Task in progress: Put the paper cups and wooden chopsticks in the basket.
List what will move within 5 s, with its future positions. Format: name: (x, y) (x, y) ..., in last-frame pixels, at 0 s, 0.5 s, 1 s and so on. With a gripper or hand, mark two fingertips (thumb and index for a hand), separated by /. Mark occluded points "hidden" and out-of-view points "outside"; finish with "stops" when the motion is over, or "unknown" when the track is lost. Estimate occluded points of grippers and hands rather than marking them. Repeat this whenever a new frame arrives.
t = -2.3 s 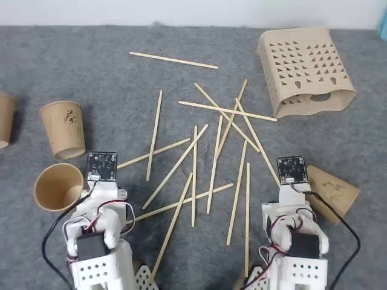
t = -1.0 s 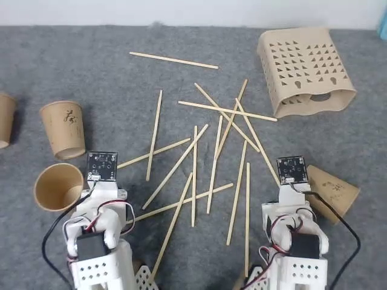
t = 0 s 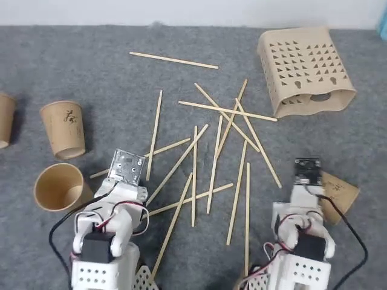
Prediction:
left gripper: (122, 176)/(125, 177) (120, 140)/(124, 141) (120, 98)/(125, 99) (132, 83)/(137, 83) (142, 71)/(149, 71) (151, 59)/(162, 58) (160, 53)/(176, 50) (164, 67)/(175, 67) (158, 77)/(167, 78) (144, 82)/(152, 83) (133, 101)/(143, 102)
right gripper: (294, 198)/(298, 198) (301, 200)/(305, 200) (301, 200)/(305, 200) (301, 200)/(305, 200) (302, 200)/(306, 200) (304, 201)/(308, 201) stops

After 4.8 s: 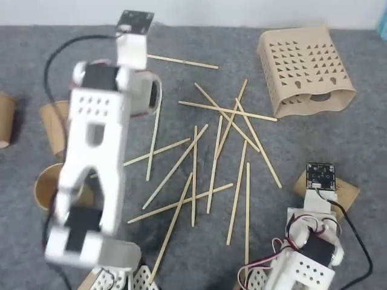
wooden chopstick: (154, 135) (154, 135) (154, 135) (154, 135) (154, 135) (154, 135) (142, 129) (140, 111) (142, 113) stops
left gripper: (133, 99)/(141, 100) (134, 103)/(146, 105) (135, 108)/(151, 111) (138, 109)/(157, 113) (146, 100)/(167, 105) (150, 100)/(165, 102) (153, 101)/(157, 103) (141, 71)/(145, 71) (130, 67)/(134, 67) (118, 62)/(122, 62) (130, 79)/(147, 84)

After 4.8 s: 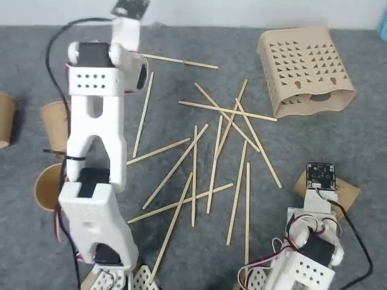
wooden chopstick: (143, 115) (143, 115) (143, 115) hidden (133, 115) hidden (121, 76) (81, 79) (62, 89) (75, 100) (93, 80)
left gripper: (125, 76)/(137, 80) (138, 83)/(162, 89) (142, 85)/(157, 88) (146, 88)/(149, 89) (140, 76)/(144, 77) (129, 50)/(133, 50) (110, 25)/(114, 24) (58, 9)/(63, 9) (36, 15)/(42, 14) (57, 42)/(63, 41) (81, 29)/(86, 28)

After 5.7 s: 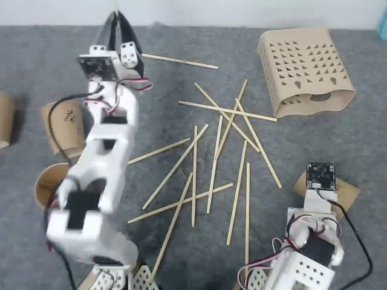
wooden chopstick: (120, 51) hidden hidden (152, 43) (148, 39) (141, 40) (139, 77) (139, 77) (139, 77) (138, 75) (136, 72)
left gripper: (114, 11)/(119, 11) (127, 3)/(131, 3) (135, 6)/(139, 6) (138, 16)/(142, 16) (132, 17)/(136, 16) (120, 17)/(126, 16) (111, 43)/(123, 40) (112, 76)/(129, 76) (99, 85)/(126, 82) (97, 86)/(117, 85) (98, 86)/(106, 87)
hand on the left: outside (124, 275)/(96, 256) (123, 280)/(96, 262) (121, 287)/(97, 271) (115, 289)/(91, 273) (108, 289)/(84, 272) outside outside outside outside outside

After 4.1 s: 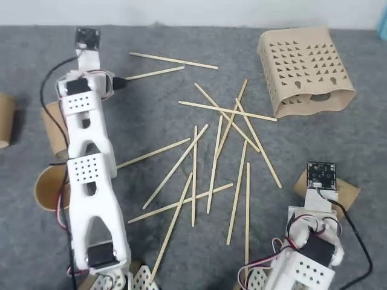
left gripper: (97, 86)/(126, 83) (97, 86)/(115, 85) (98, 86)/(103, 88) (87, 84)/(92, 84) (76, 82)/(81, 81) (81, 110)/(86, 109) (87, 138)/(92, 137) (92, 161)/(96, 160) stops
right gripper: (307, 202)/(311, 202) (307, 202)/(311, 202) (307, 202)/(311, 202) (307, 202)/(311, 202) (307, 202)/(311, 202) (295, 180)/(304, 181) (283, 159)/(297, 160) (271, 137)/(289, 140) (259, 112)/(279, 127) (250, 95)/(272, 119) (259, 103)/(270, 116)

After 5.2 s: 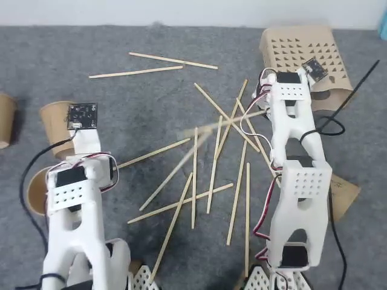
wooden chopstick: (230, 122) (225, 127) (229, 124) (229, 129) (230, 147) (233, 176) (231, 189) (230, 191) (230, 191) (232, 184) (236, 171)
right gripper: (267, 109)/(270, 114) (267, 112)/(269, 115) (276, 104)/(278, 108) (278, 113)/(280, 116) (280, 145)/(281, 143) (284, 179)/(285, 176) (280, 193)/(280, 189) (277, 195)/(277, 191) (277, 195)/(277, 191) (277, 193)/(277, 189) (277, 188)/(278, 185)

